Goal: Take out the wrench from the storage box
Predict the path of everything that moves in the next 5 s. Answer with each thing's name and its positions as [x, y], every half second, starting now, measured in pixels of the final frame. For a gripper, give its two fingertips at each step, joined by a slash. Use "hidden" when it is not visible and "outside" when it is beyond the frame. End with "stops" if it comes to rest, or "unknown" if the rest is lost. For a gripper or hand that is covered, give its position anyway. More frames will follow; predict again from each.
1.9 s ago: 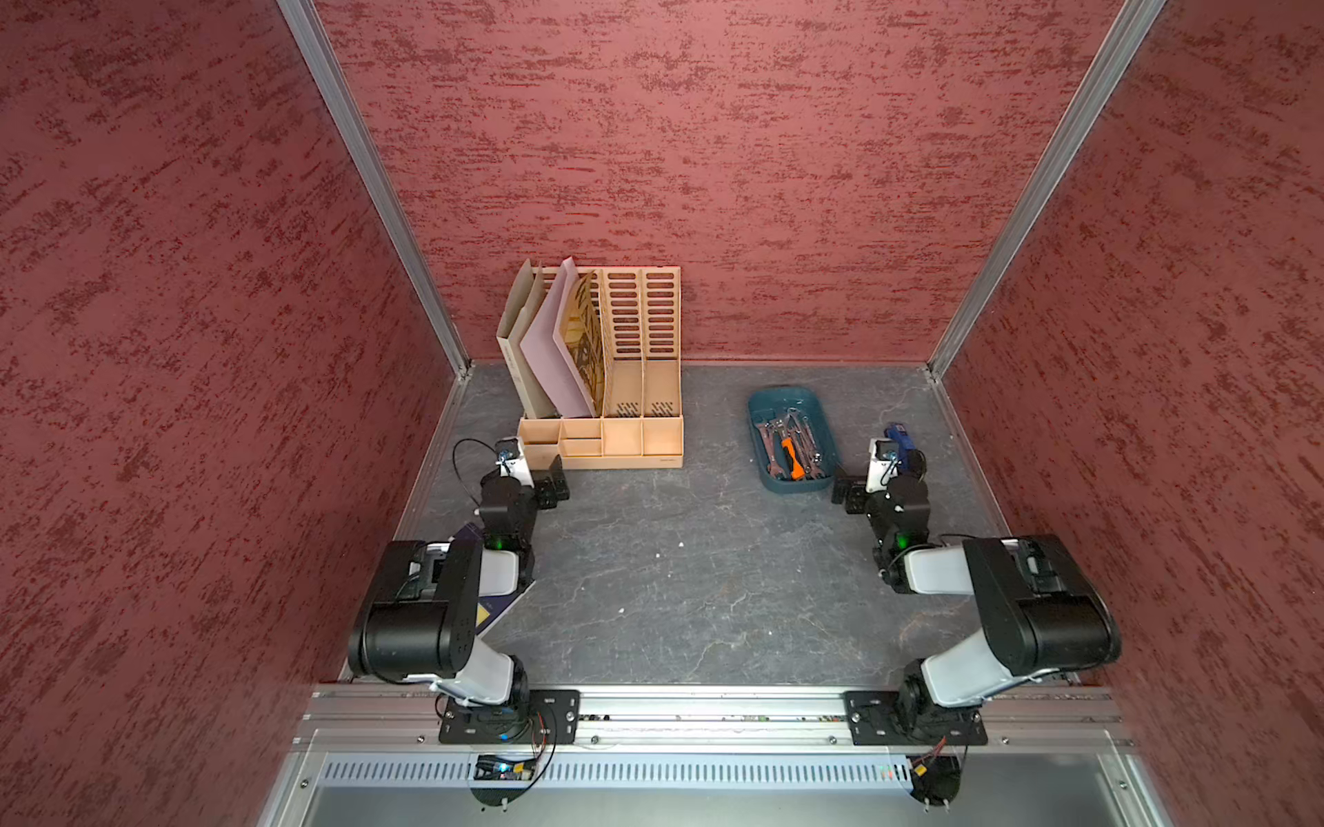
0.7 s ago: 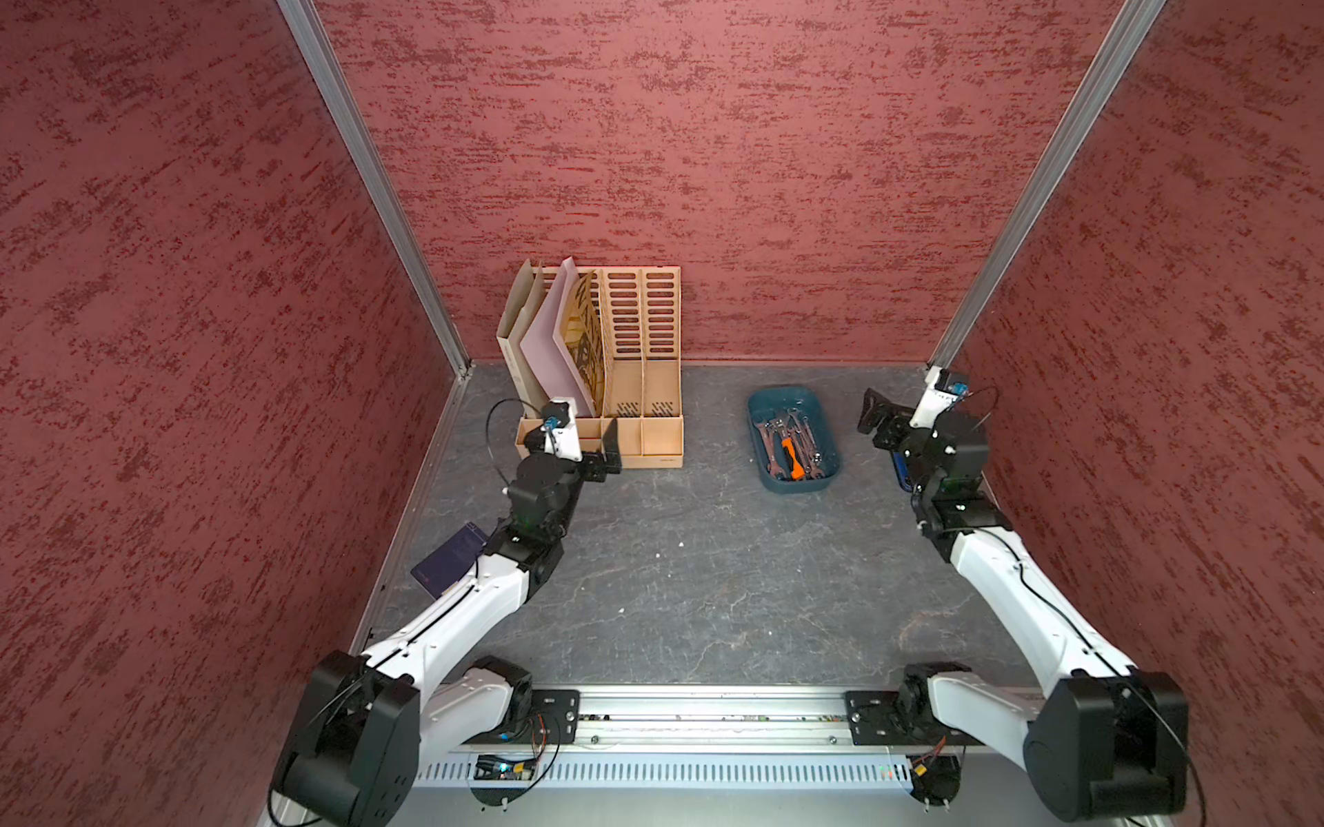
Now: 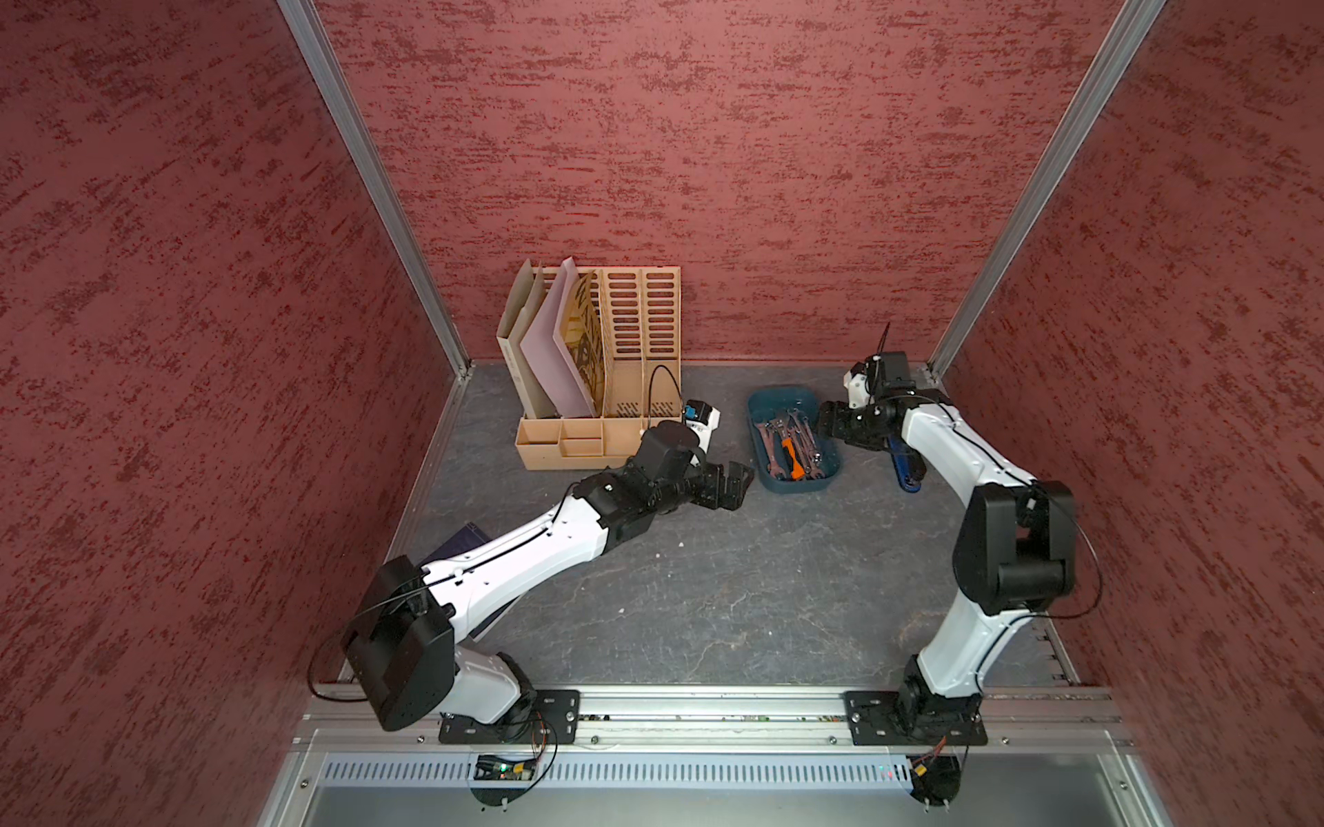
teal storage box: [790, 438] [790, 438] [787, 435] [785, 444] [766, 468] [737, 496] [707, 524] stops
orange-handled adjustable wrench: [790, 451] [790, 451] [787, 448] [784, 455] [764, 479] [735, 508] [705, 538] stops
medium silver wrench: [805, 438] [805, 438] [802, 437] [799, 445] [782, 467] [754, 494] [725, 522] stops
small silver wrench: [799, 451] [799, 451] [796, 448] [792, 457] [773, 480] [744, 509] [715, 538] stops
large silver wrench: [770, 449] [770, 449] [768, 446] [765, 453] [746, 476] [716, 505] [687, 534] stops
robot's left gripper: [705, 461]/[752, 473] [685, 481]/[731, 484] [675, 483]/[720, 482] [682, 481]/[726, 477] [695, 475]/[740, 469] [672, 509]/[715, 505] [656, 528]/[673, 525] [657, 531]/[662, 530] [657, 536]/[668, 534] [607, 528]/[622, 522] [596, 536]/[611, 530]
robot's right gripper: [815, 427]/[848, 435] [816, 422]/[839, 427] [824, 429]/[832, 431] [823, 439]/[826, 440] [806, 481]/[809, 482] [766, 517]/[770, 518] [733, 530]/[747, 531] [714, 512]/[731, 512] [705, 537]/[723, 537] stops

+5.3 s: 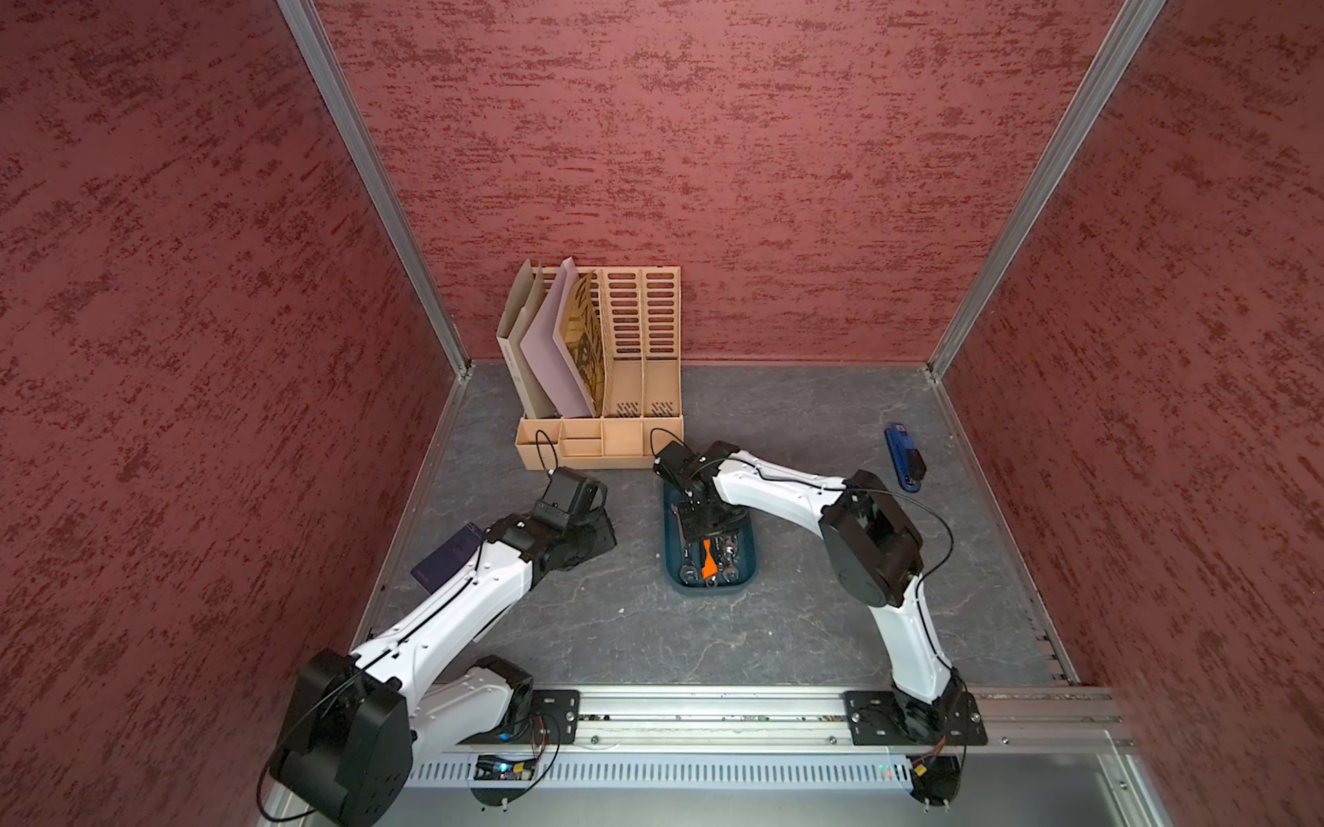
orange-handled adjustable wrench: [708, 544] [710, 543] [712, 538] [729, 524] [767, 510] [792, 549] stops
robot's left gripper: [597, 539]/[610, 533] [601, 538]/[613, 533] [604, 539]/[615, 534] [604, 539]/[616, 534] [610, 538]/[622, 533] [636, 529]/[649, 526] [645, 534]/[659, 530] [649, 531]/[664, 527] [686, 505]/[706, 504] [714, 514]/[733, 514] [722, 525]/[736, 525]
robot's right gripper: [698, 537]/[721, 532] [702, 537]/[715, 534] [704, 534]/[716, 531] [706, 515]/[719, 512] [764, 491]/[777, 491] [783, 538]/[796, 539] [781, 550]/[794, 552] [778, 553]/[798, 554] [780, 526]/[803, 528] stops

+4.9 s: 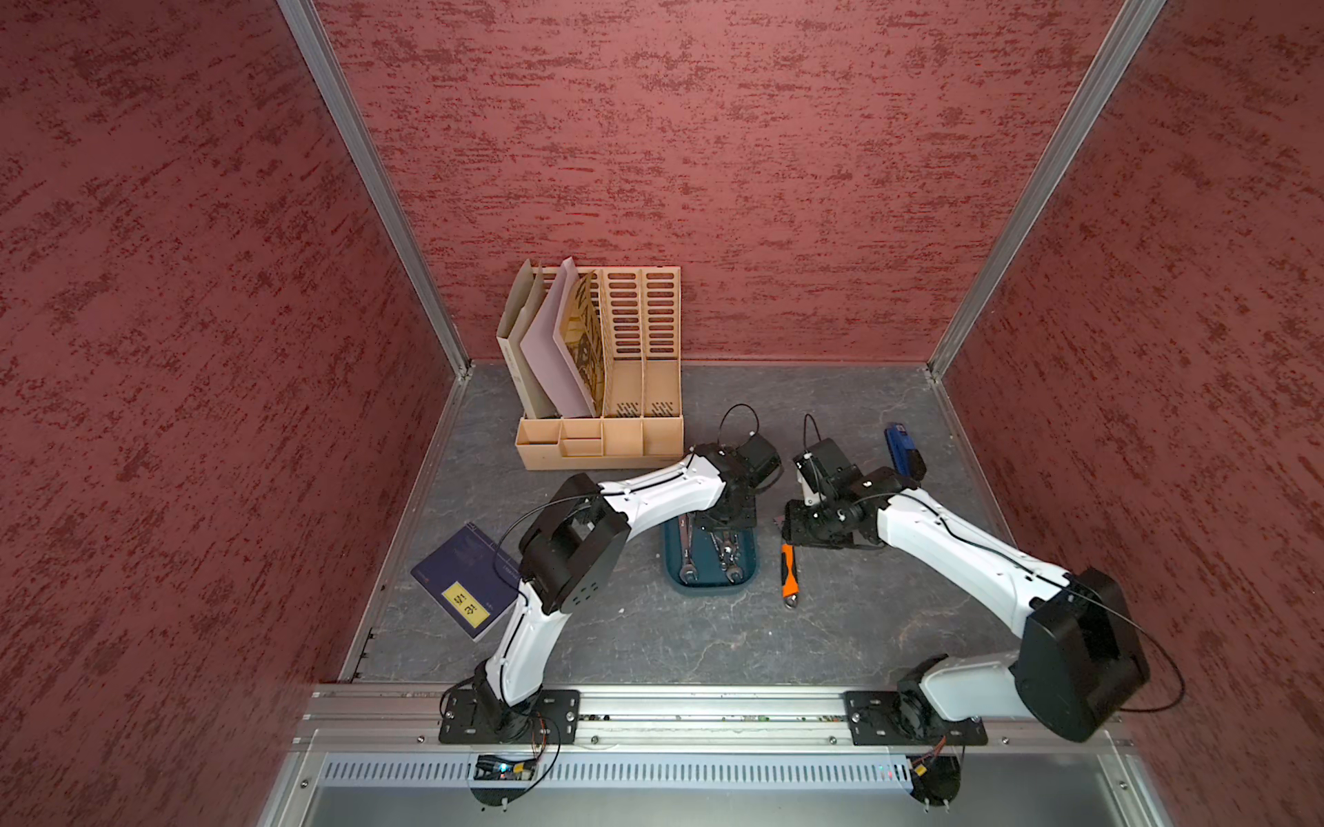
medium silver wrench: [724, 525] [724, 525] [724, 525] [724, 523] [713, 507] [661, 510] [630, 538] [633, 549] stops
robot's left gripper: [720, 524]/[736, 524] [722, 523]/[735, 522] [723, 523]/[730, 523] [722, 520]/[728, 520] [716, 500]/[723, 500] [661, 502]/[668, 501] [630, 540]/[636, 539] [634, 549]/[640, 547] [627, 551]/[641, 549] [612, 523]/[631, 521] [580, 505]/[605, 499]
robot's right gripper: [783, 534]/[807, 536] [783, 536]/[807, 538] [783, 536]/[807, 538] [783, 536]/[807, 538] [783, 536]/[807, 538] [781, 534]/[805, 536] [777, 526]/[800, 529] [775, 529]/[799, 532] [768, 523]/[791, 524] [751, 510]/[774, 510] [720, 521]/[742, 518]

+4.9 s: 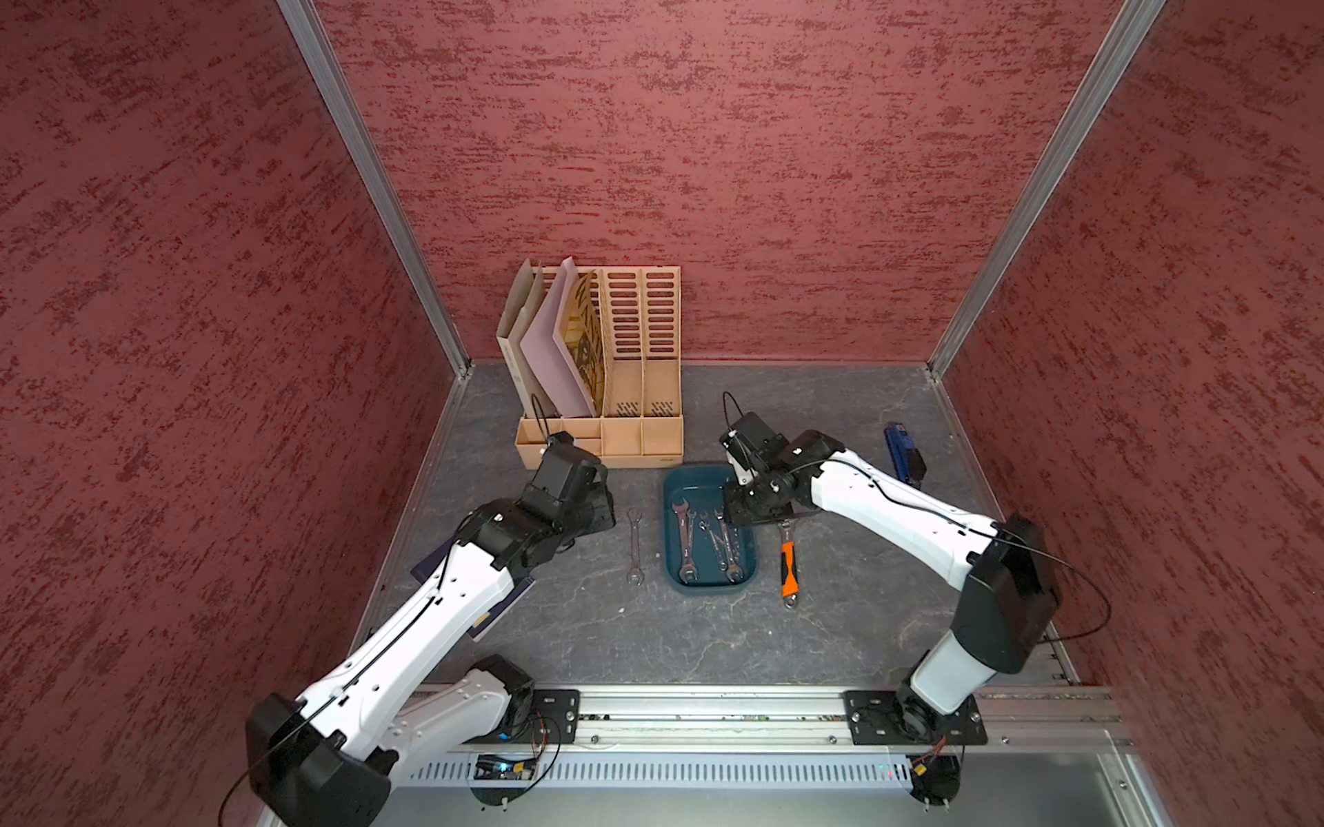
small silver wrench: [716, 542] [716, 542] [716, 542] [716, 542] [716, 542] [718, 534] [720, 511] [761, 490] [815, 528] [819, 543] [819, 548]
robot's right gripper: [726, 519]/[748, 516] [702, 527]/[722, 523] [701, 533]/[718, 528] [704, 537]/[719, 533] [709, 532]/[716, 530] [710, 529]/[715, 527] [713, 499]/[717, 497] [757, 471]/[762, 470] [817, 517]/[822, 517] [815, 535]/[821, 535] [808, 535]/[822, 536]

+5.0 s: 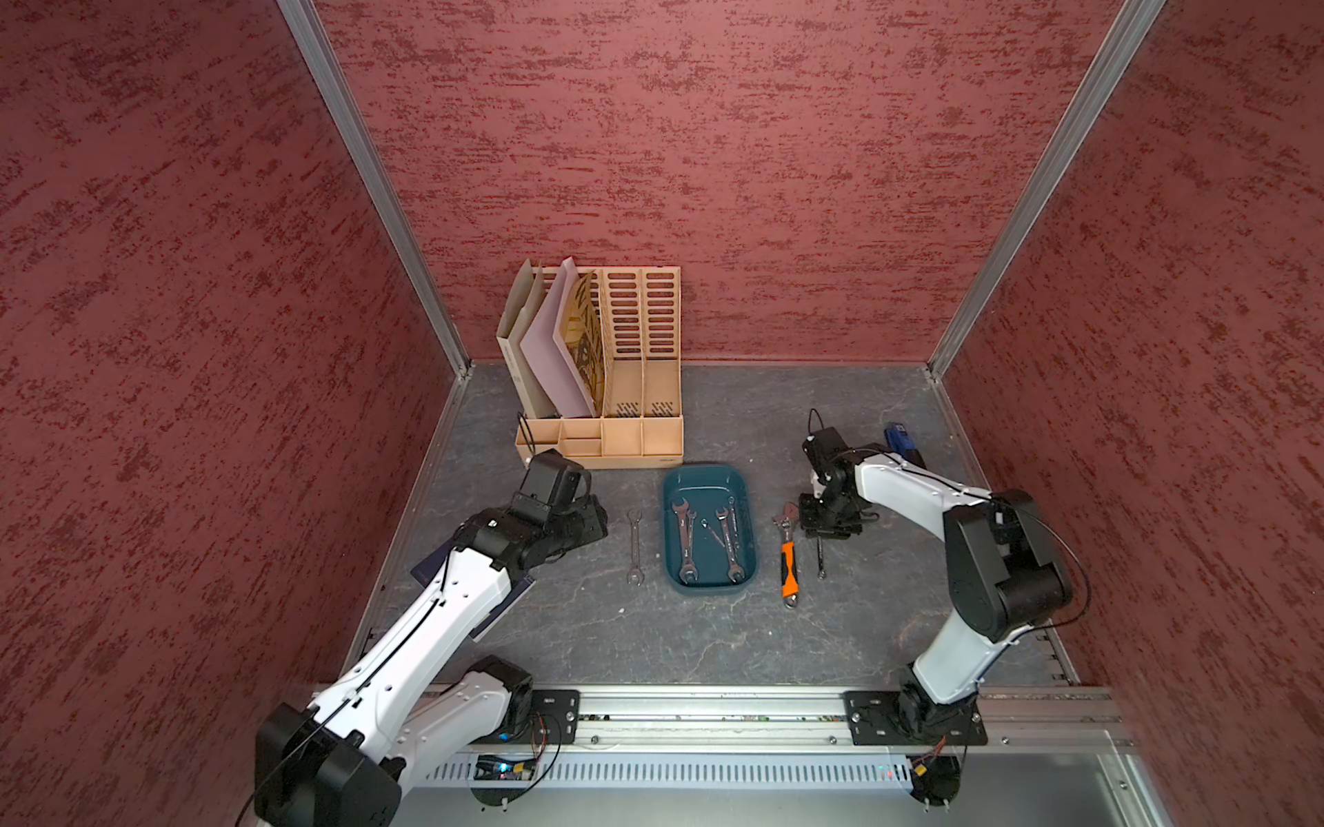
large silver wrench: [687, 540] [687, 540] [687, 540] [687, 540] [687, 540] [687, 540] [691, 540] [697, 544] [697, 541] [697, 529] [670, 501]
robot's left gripper: [581, 525]/[605, 516] [587, 516]/[611, 508] [633, 497]/[659, 493] [682, 507]/[708, 506] [684, 521]/[708, 520] [678, 532]/[703, 531] [690, 535]/[706, 534] [696, 538]/[703, 538] [696, 534]/[703, 534] [699, 520]/[706, 520] [669, 487]/[676, 486]

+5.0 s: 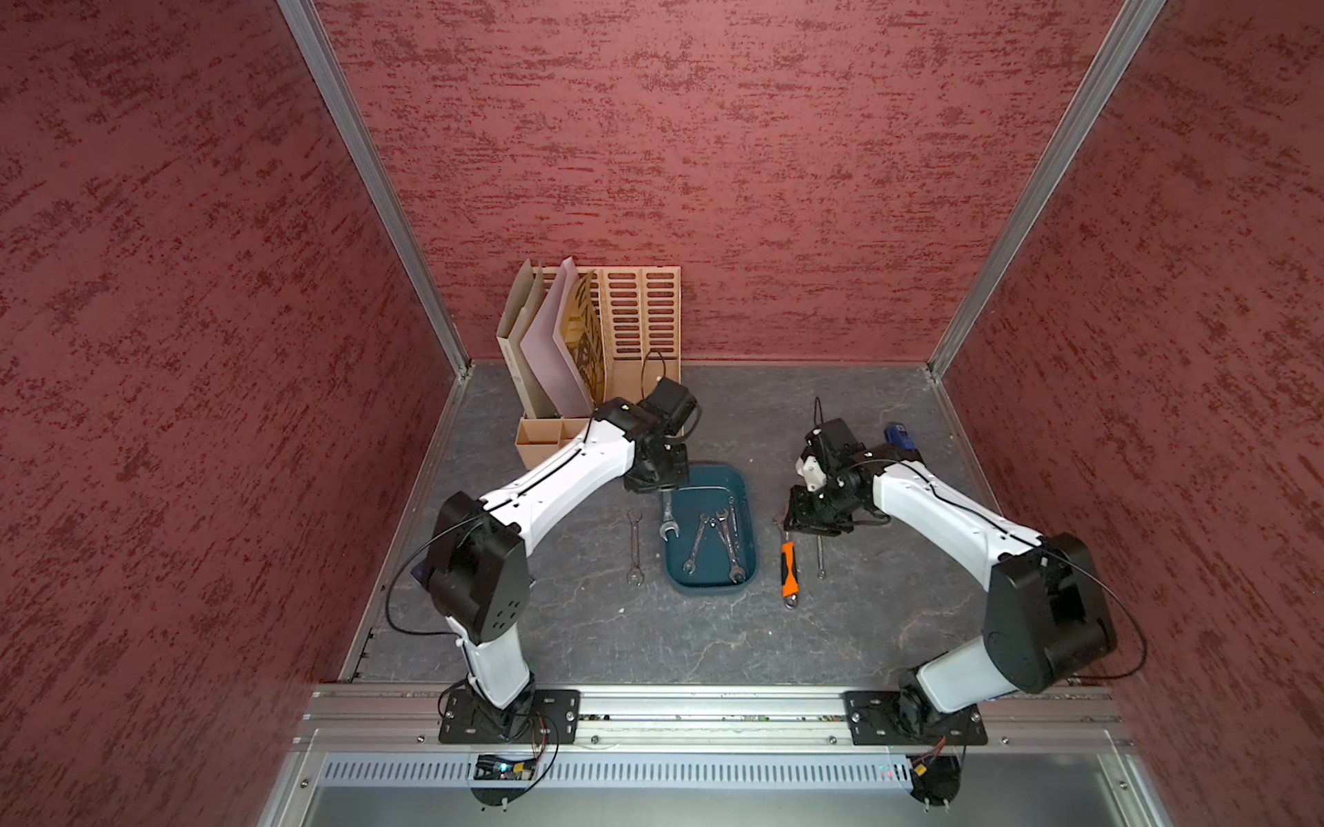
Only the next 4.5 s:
large silver wrench: [666, 498] [612, 525] [614, 544] stops
robot's left gripper: [664, 485]/[671, 484] [610, 518]/[616, 517] [611, 536]/[618, 535] [614, 542]/[621, 541] [614, 542]/[622, 541] [609, 532]/[630, 528] [596, 514]/[620, 506] stops
robot's right gripper: [784, 528]/[800, 530] [778, 527]/[794, 529] [774, 529]/[790, 530] [775, 531]/[791, 532] [771, 525]/[788, 526] [766, 522]/[784, 522] [736, 535]/[756, 533] [711, 541]/[729, 538] stops

